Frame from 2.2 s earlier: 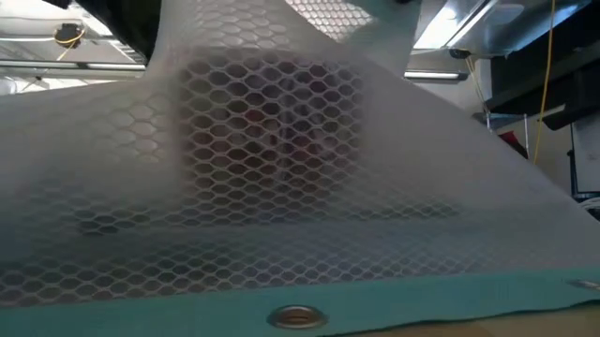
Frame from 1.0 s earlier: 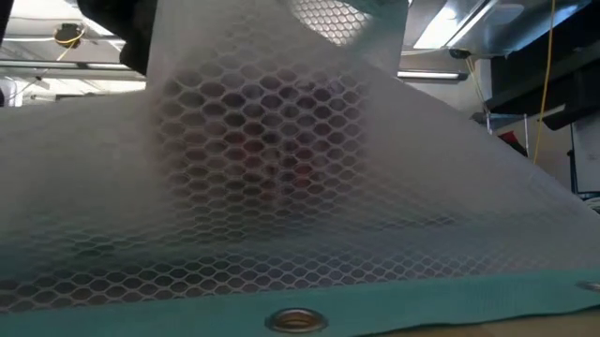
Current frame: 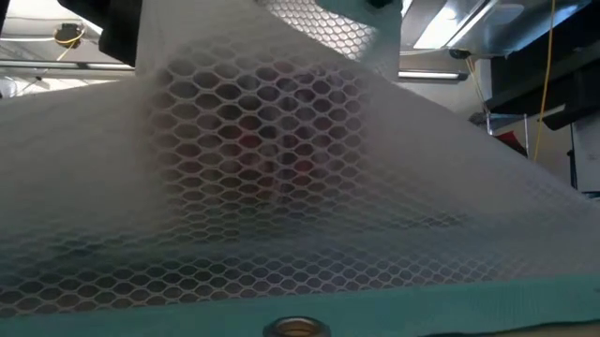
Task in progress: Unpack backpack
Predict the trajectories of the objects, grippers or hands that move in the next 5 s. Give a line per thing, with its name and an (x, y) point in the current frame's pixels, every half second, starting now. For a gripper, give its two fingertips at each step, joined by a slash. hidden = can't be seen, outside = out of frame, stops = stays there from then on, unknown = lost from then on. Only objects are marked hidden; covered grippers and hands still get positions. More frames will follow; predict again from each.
white mesh pouch with teal trim: (270, 180) (270, 182) (267, 184) (265, 185) (265, 185) (265, 185) (270, 179) (275, 172) (279, 166) (282, 165) (289, 167)
robot's left gripper: (341, 110)/(335, 90) (340, 115)/(339, 110) (337, 105)/(337, 103) (332, 96)/(332, 94) (336, 89)/(335, 87) (335, 91)/(335, 89) (331, 98)/(331, 97) (263, 172)/(262, 171) (265, 77)/(265, 76) (302, 17)/(303, 13) (301, 16)/outside
robot's right gripper: outside outside (380, 50)/(361, 53) (396, 55)/(378, 80) (367, 96)/(361, 124) (352, 78)/(343, 118) (352, 101)/(339, 136) (356, 87)/(356, 88) (350, 3)/(350, 3) outside outside

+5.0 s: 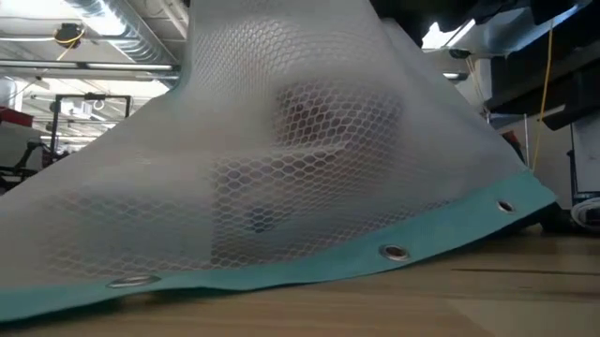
white mesh pouch with teal trim: (289, 167) (296, 167) (294, 167) (294, 167) (294, 167) (291, 167) (284, 166) (274, 155) (273, 149) (279, 151) (286, 152)
robot's left gripper: (301, 16)/outside (317, 73)/(324, 57) (336, 49)/(343, 29) (340, 29)/(348, 10) (338, 12)/(340, 5) (328, 16)/(329, 16) (315, 22)/(315, 22) (310, 17)/(311, 17) (294, 31)/(298, 11) outside (291, 17)/(298, 5)

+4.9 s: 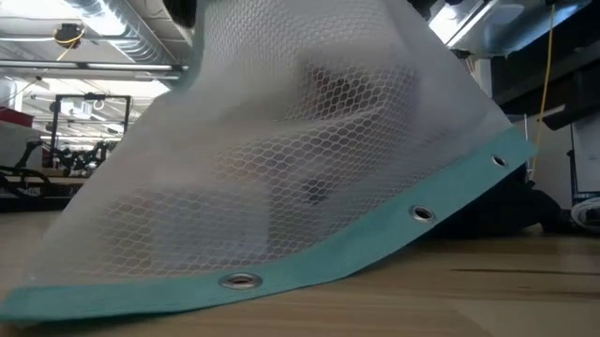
white mesh pouch with teal trim: (281, 152) (305, 154) (303, 154) (300, 155) (297, 156) (288, 160) (248, 173) (234, 177) (231, 178) stops
robot's left gripper: (282, 0)/outside (322, 43)/(330, 25) (332, 40)/(342, 21) (338, 29)/(340, 25) outside (282, 30)/(282, 30) (259, 19)/(259, 19) stops
robot's right gripper: outside outside outside outside outside outside outside (342, 6)/(339, 31) (280, 19)/(283, 60) (289, 21)/(288, 60) (291, 12)/(286, 45)

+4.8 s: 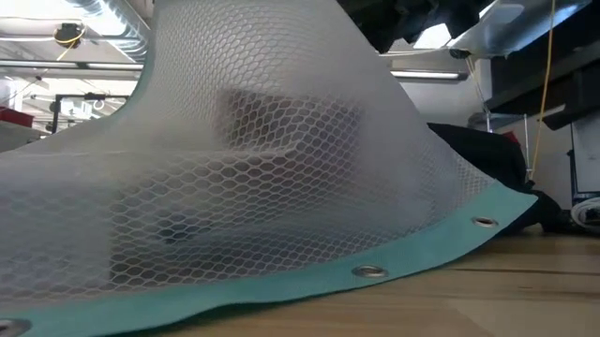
white mesh pouch with teal trim: (227, 178) (225, 177) (222, 177) (226, 173) (252, 161) (278, 148) (307, 140) (342, 140) (374, 141) (394, 139) (391, 132)
robot's left gripper: (259, 16)/(259, 16) (259, 16)/(259, 16) (259, 17)/(259, 17) (254, 11)/(254, 11) outside outside outside outside outside outside outside
robot's right gripper: (294, 8)/(289, 44) (282, 8)/(275, 40) outside outside outside outside outside outside outside (560, 30)/(560, 30) (558, 35)/(558, 35)

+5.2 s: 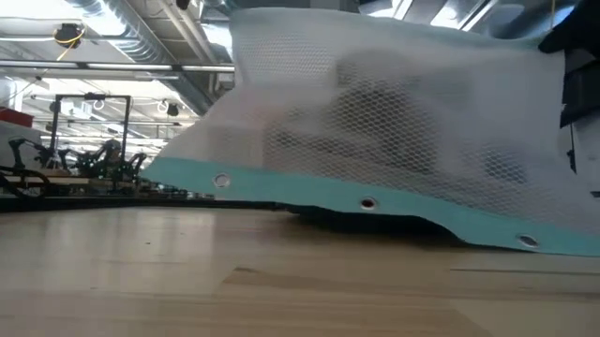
white mesh pouch with teal trim: (386, 129) (392, 129) (332, 86) (275, 68) (229, 152) (204, 198) (204, 197) (207, 196) (222, 193) (246, 187) (247, 191)
robot's left gripper: outside outside outside outside outside (133, 118)/(133, 118) (147, 17)/(146, 11) (81, 104)/(62, 102) (142, 166)/(137, 170) (148, 171)/(144, 174) (145, 171)/(140, 174)
robot's right gripper: (555, 34)/(555, 34) outside outside outside outside (364, 138)/(366, 140) (301, 21)/(308, 49) (177, 12)/(188, 38) (130, 53)/(134, 57) (190, 151)/(192, 151) (256, 68)/(257, 68)

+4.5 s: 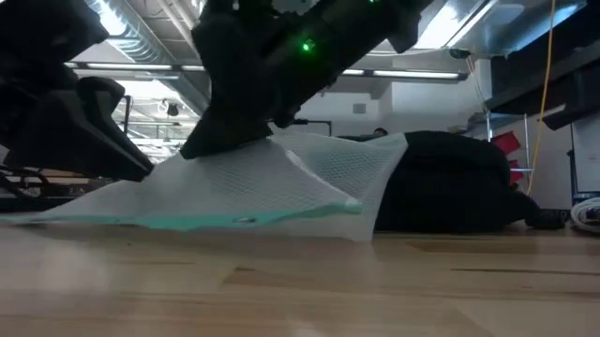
black backpack: (411, 182) (413, 182) (416, 182) (417, 183) (417, 183) (422, 184) (425, 185) (425, 183) (430, 183) (439, 183) (449, 185)
robot's left gripper: (148, 171)/(144, 174) (145, 171)/(140, 174) (145, 170)/(141, 173) (145, 169)/(140, 172) (164, 153)/(153, 158) (156, 154)/(128, 163) (145, 172)/(113, 183) (145, 172)/(112, 183) (145, 172)/(113, 182) (149, 174)/(120, 183) (149, 175)/(120, 184)
robot's right gripper: (190, 151)/(192, 151) (256, 68)/(257, 68) (241, 174)/(242, 174) (251, 64)/(251, 64) (415, 99)/(418, 97) (434, 160)/(438, 139) (434, 175)/(437, 160) (411, 132)/(414, 127) (418, 163)/(420, 161) (448, 156)/(447, 153) (463, 163)/(459, 155)

